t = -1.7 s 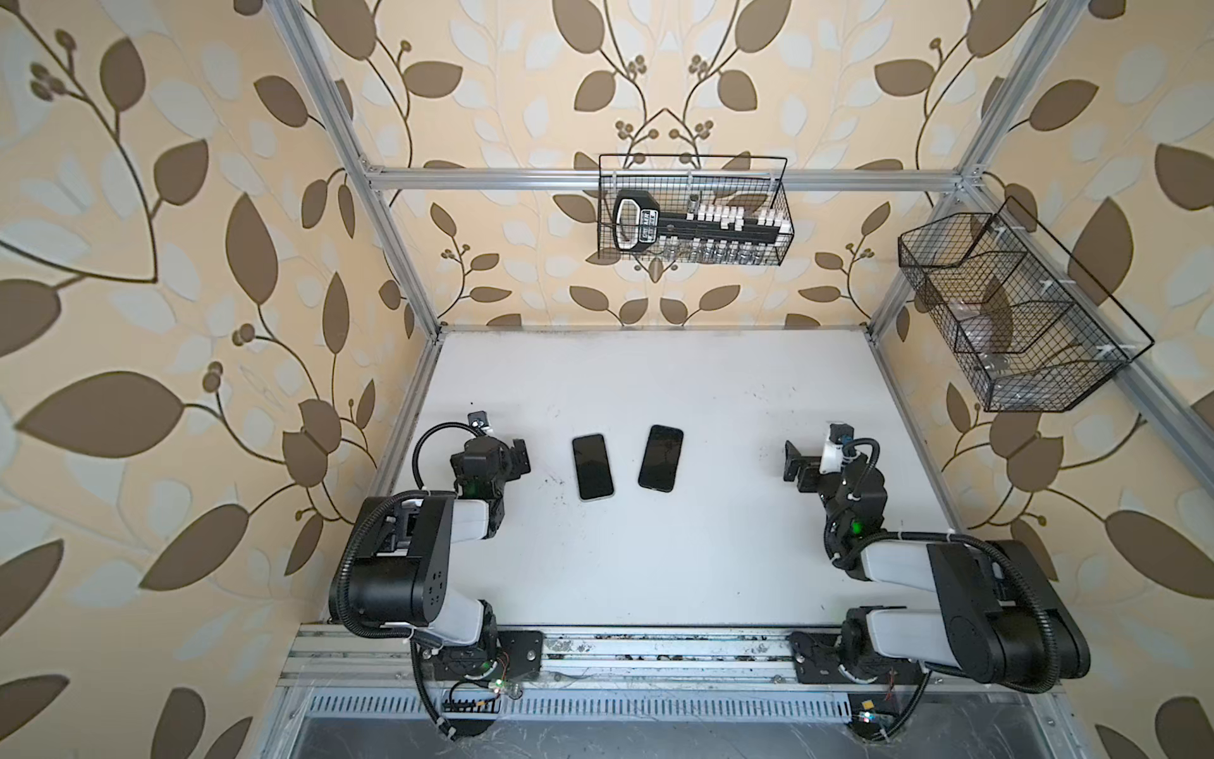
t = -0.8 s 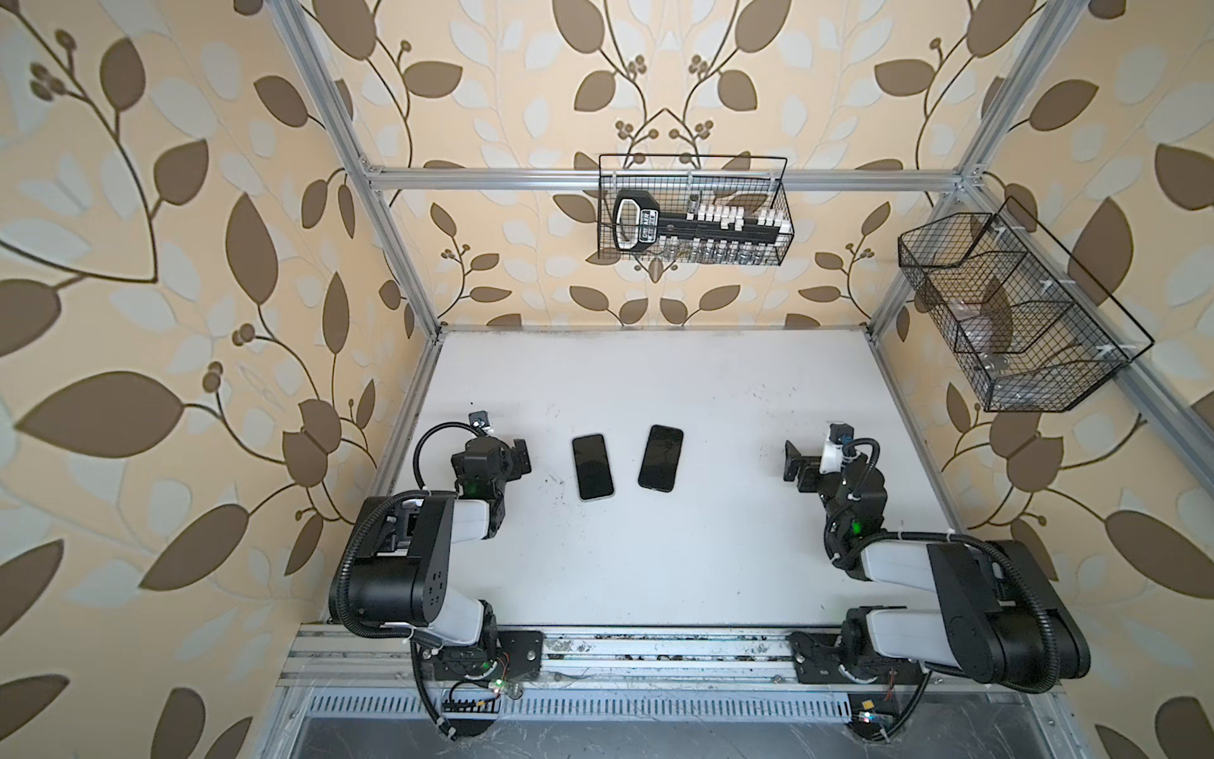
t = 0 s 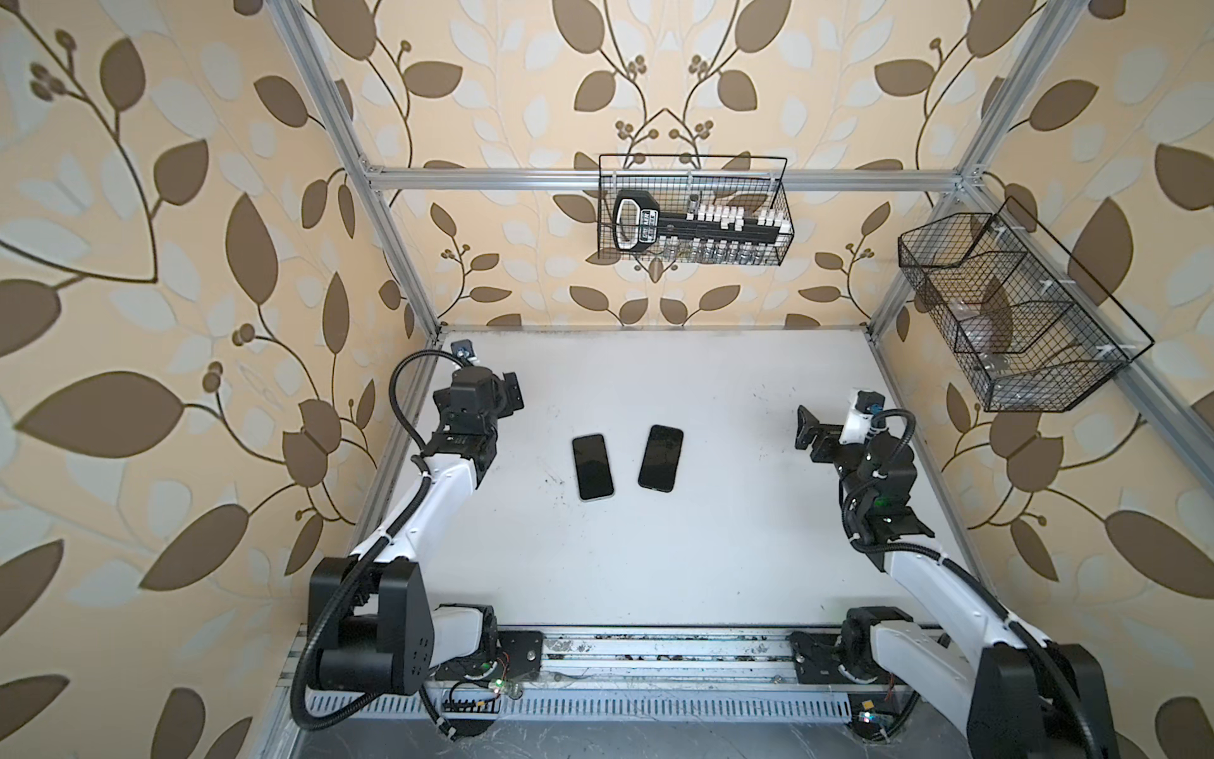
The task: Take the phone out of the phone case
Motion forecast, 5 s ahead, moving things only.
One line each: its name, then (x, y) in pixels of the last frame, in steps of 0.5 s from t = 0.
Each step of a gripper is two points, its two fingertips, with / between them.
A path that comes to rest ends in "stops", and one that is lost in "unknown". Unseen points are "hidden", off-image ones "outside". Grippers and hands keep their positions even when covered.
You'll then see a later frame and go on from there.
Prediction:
left gripper: (448, 381)/(512, 374) (464, 381)/(518, 379) (481, 380)/(523, 385) stops
right gripper: (801, 406)/(859, 414) (750, 416)/(800, 417) (699, 425)/(741, 420) (653, 441)/(694, 435) (635, 452)/(681, 449) (634, 455)/(685, 457) (632, 459)/(687, 463) (634, 461)/(684, 465) (637, 463)/(682, 467) (642, 465)/(682, 468) (656, 469)/(697, 466)

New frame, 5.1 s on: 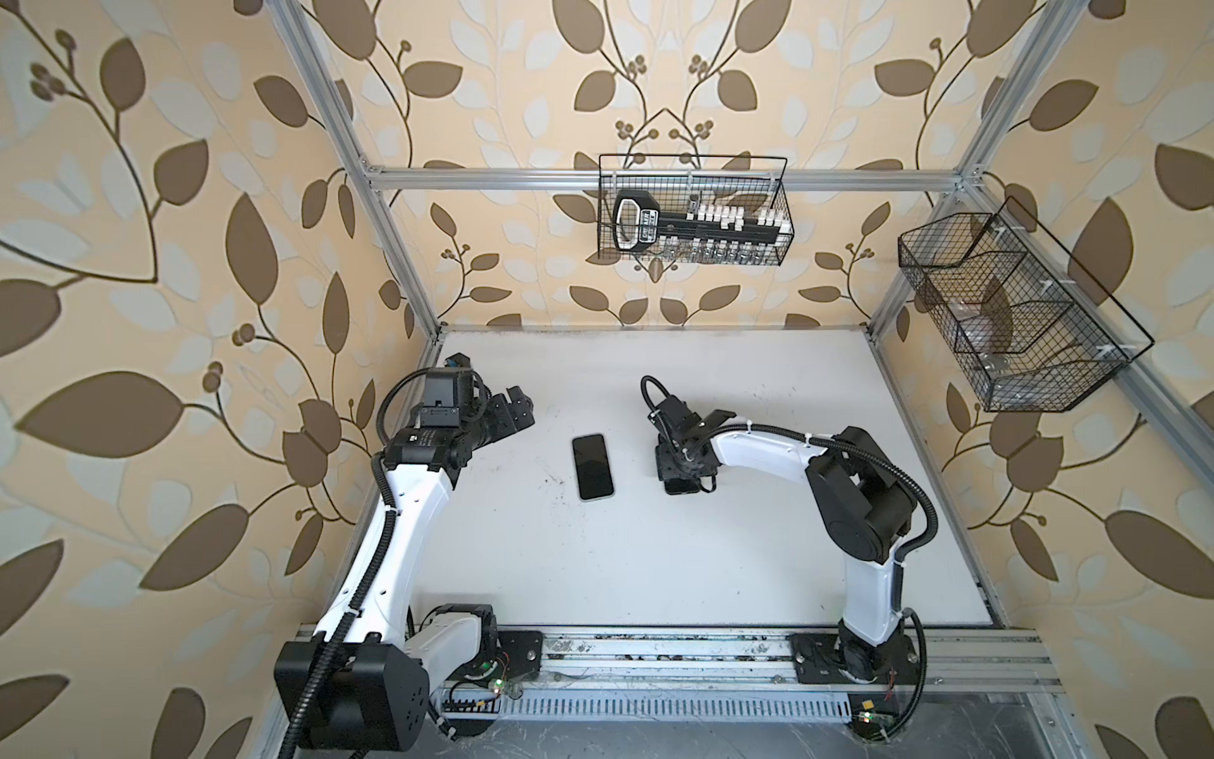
black phone in light case: (679, 461) (679, 462) (677, 461) (671, 457) (661, 466) (659, 465) (660, 461) (663, 447) (641, 401) (627, 381) (630, 383)
left gripper: (482, 381)/(520, 389) (542, 402)/(571, 416) (593, 417)/(616, 437) (620, 419)/(644, 442) (628, 419)/(647, 441) (632, 426)/(645, 439) (638, 430)/(644, 437) (646, 419)/(647, 425) (628, 376)/(626, 381) (609, 357)/(608, 364) (611, 359)/(609, 366)
right gripper: (660, 469)/(700, 465) (661, 470)/(700, 465) (661, 469)/(699, 463) (656, 466)/(694, 459) (646, 473)/(684, 465) (644, 471)/(682, 463) (645, 466)/(682, 459) (658, 456)/(686, 449) (694, 453)/(701, 447) (697, 466)/(701, 460) (676, 460)/(680, 455)

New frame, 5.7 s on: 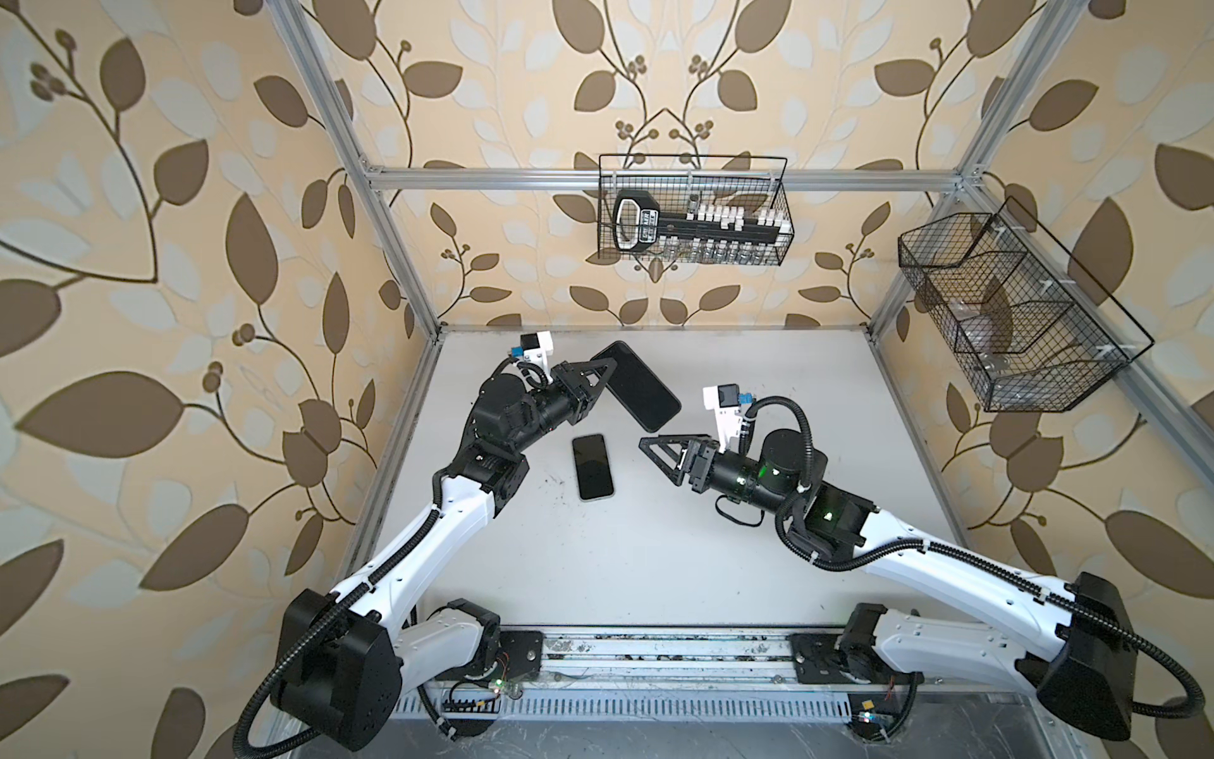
black phone in light case: (635, 385) (635, 385) (634, 383) (632, 383) (632, 381) (632, 380) (634, 384) (636, 393) (637, 391) (641, 366) (637, 410)
left gripper: (615, 362)/(613, 370) (615, 362)/(613, 370) (613, 361)/(611, 368) (609, 364)/(607, 372) (607, 362)/(605, 370) (607, 363)/(605, 370) (611, 365)/(609, 372) (615, 372)/(613, 379) (616, 370)/(615, 378) (628, 336)/(624, 342) (637, 374)/(634, 378)
right gripper: (639, 444)/(643, 438) (634, 433)/(637, 427) (632, 427)/(635, 421) (632, 421)/(635, 417) (631, 417)/(635, 413) (630, 418)/(636, 412) (632, 424)/(642, 418) (643, 440)/(662, 429) (668, 444)/(687, 429) (704, 433)/(721, 408) (675, 471)/(685, 442)

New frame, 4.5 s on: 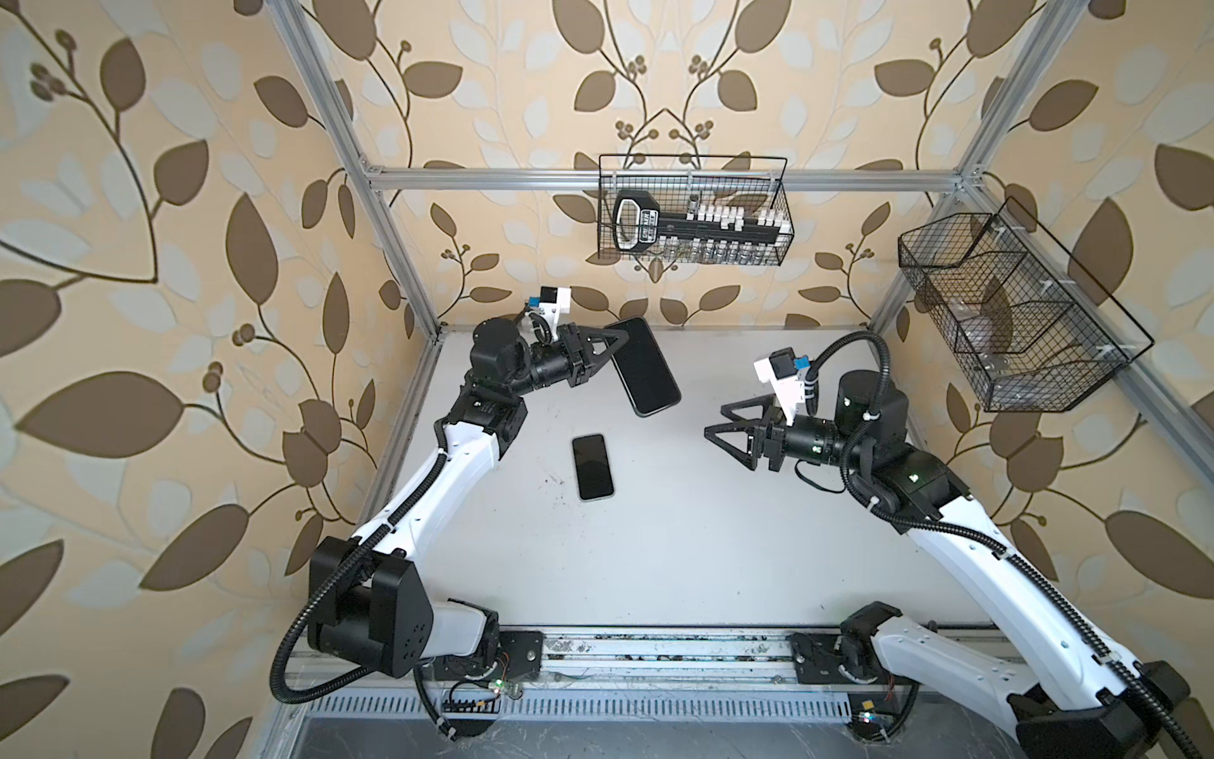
black phone in light case: (641, 366) (637, 410) (637, 420) (639, 426) (638, 427) (636, 429) (638, 427) (644, 412) (649, 396) stops
left gripper: (628, 336)/(624, 342) (637, 374)/(634, 378) (639, 384)/(635, 388) (643, 389)/(639, 393) (644, 391)/(640, 395) (644, 392)/(641, 396) (647, 389)/(644, 393) (650, 375)/(646, 379) (650, 360)/(646, 364) stops
right gripper: (704, 433)/(721, 408) (675, 471)/(685, 442) (662, 476)/(672, 448) (651, 481)/(661, 454) (646, 482)/(654, 461) (642, 487)/(650, 472) (645, 487)/(653, 474) (662, 480)/(673, 460) (681, 470)/(694, 442) (682, 459)/(692, 434) (683, 448)/(691, 426)

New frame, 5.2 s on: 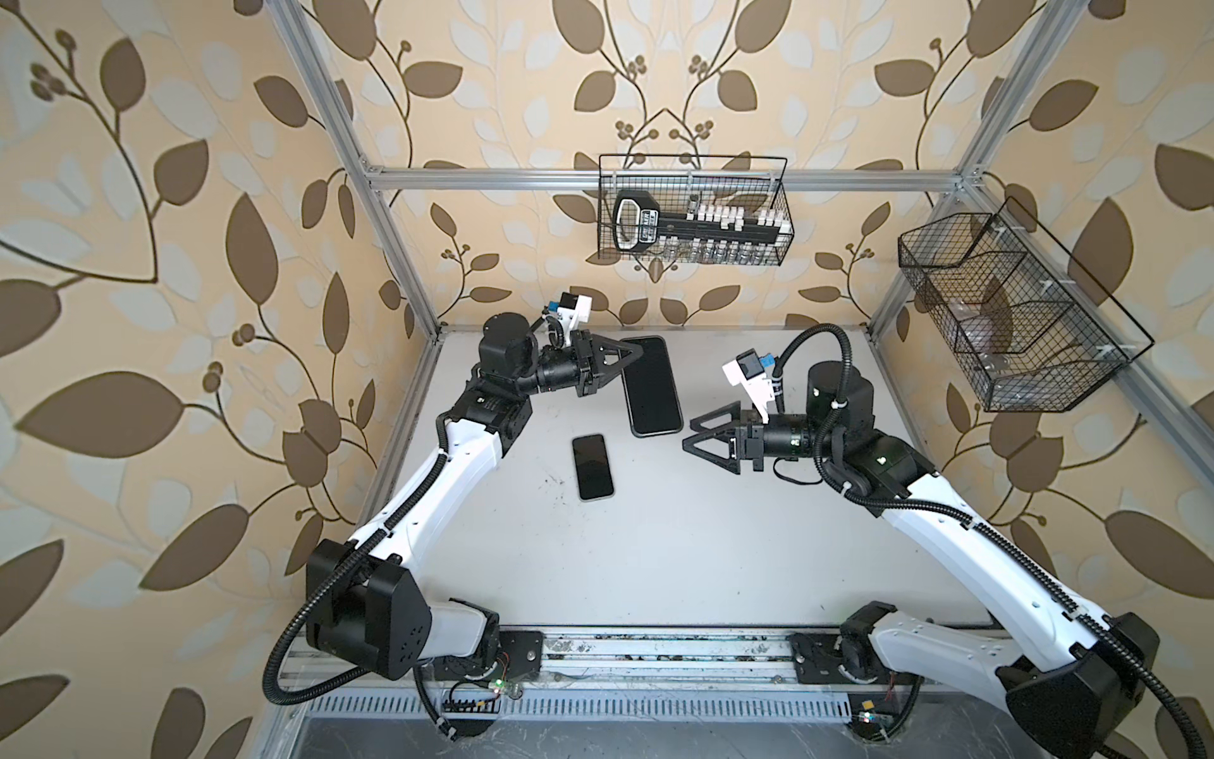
black phone in light case: (651, 385) (647, 403) (644, 414) (642, 416) (643, 418) (651, 418) (647, 404) (619, 389) stops
left gripper: (643, 351)/(639, 357) (649, 366)/(645, 372) (649, 376)/(645, 381) (649, 378)/(645, 381) (652, 379)/(648, 382) (664, 378)/(660, 383) (653, 368)/(650, 374) (605, 363)/(602, 369) (586, 364)/(584, 372) stops
right gripper: (683, 444)/(690, 423) (666, 468)/(674, 441) (653, 476)/(663, 452) (647, 481)/(658, 462) (645, 484)/(655, 471) (650, 484)/(660, 467) (664, 477)/(677, 451) (665, 464)/(676, 448) (634, 451)/(638, 445) (629, 441)/(633, 436) (630, 434)/(634, 428)

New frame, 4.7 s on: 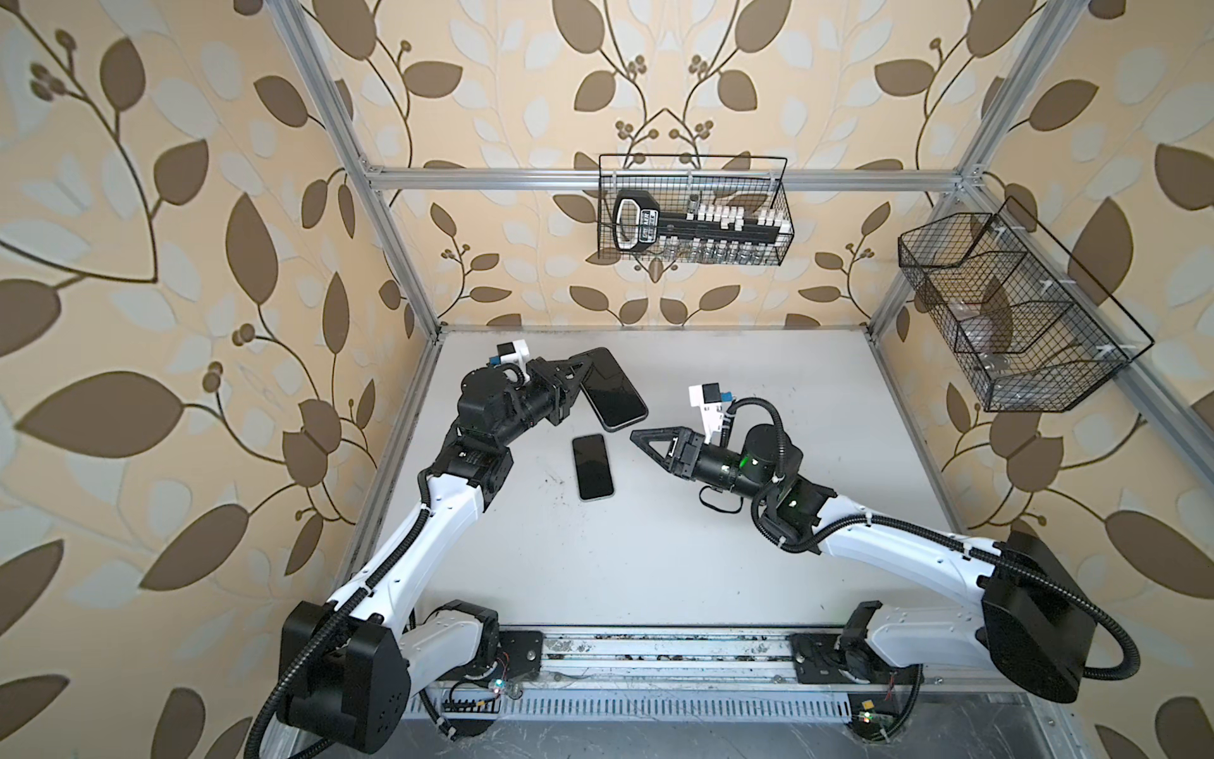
left gripper: (588, 362)/(586, 370) (590, 362)/(588, 370) (589, 360)/(587, 368) (588, 357)/(586, 365) (587, 355)/(585, 363) (604, 349)/(602, 356) (610, 350)/(609, 358) stops
right gripper: (630, 438)/(634, 433) (630, 431)/(634, 426) (630, 426)/(634, 421) (630, 420)/(634, 416) (630, 416)/(634, 413) (636, 429)/(640, 424) (642, 431)/(646, 426) (649, 429)/(652, 425) (655, 427)/(659, 423) (654, 425)/(658, 421) (645, 423)/(649, 419)

